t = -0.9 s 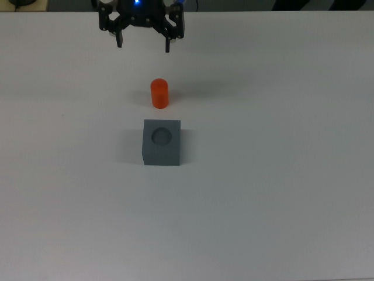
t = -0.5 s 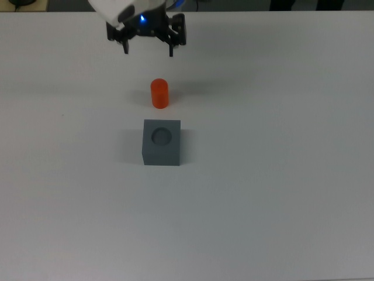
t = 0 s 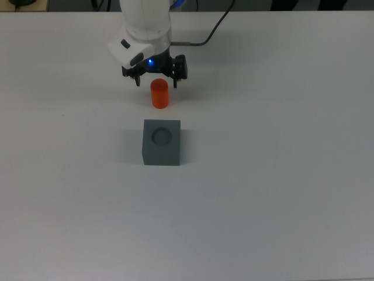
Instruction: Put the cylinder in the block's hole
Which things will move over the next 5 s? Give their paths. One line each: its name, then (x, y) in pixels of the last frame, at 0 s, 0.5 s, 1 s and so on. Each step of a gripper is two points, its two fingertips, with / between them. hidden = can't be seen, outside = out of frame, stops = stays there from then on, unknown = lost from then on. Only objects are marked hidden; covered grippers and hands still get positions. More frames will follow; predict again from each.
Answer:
orange cylinder: (160, 94) (160, 94) (156, 95) (153, 83) (155, 103) (157, 125) (164, 129) (164, 129) (160, 129) (160, 126) (161, 125)
gripper: (141, 84)/(175, 86) (142, 87)/(174, 89) (149, 91)/(166, 92) (144, 77)/(163, 78) (146, 104)/(166, 105) (148, 121)/(168, 121) (155, 125)/(175, 125) (155, 125)/(174, 125) (151, 126)/(171, 126) (153, 120)/(172, 121) (146, 117)/(179, 118)

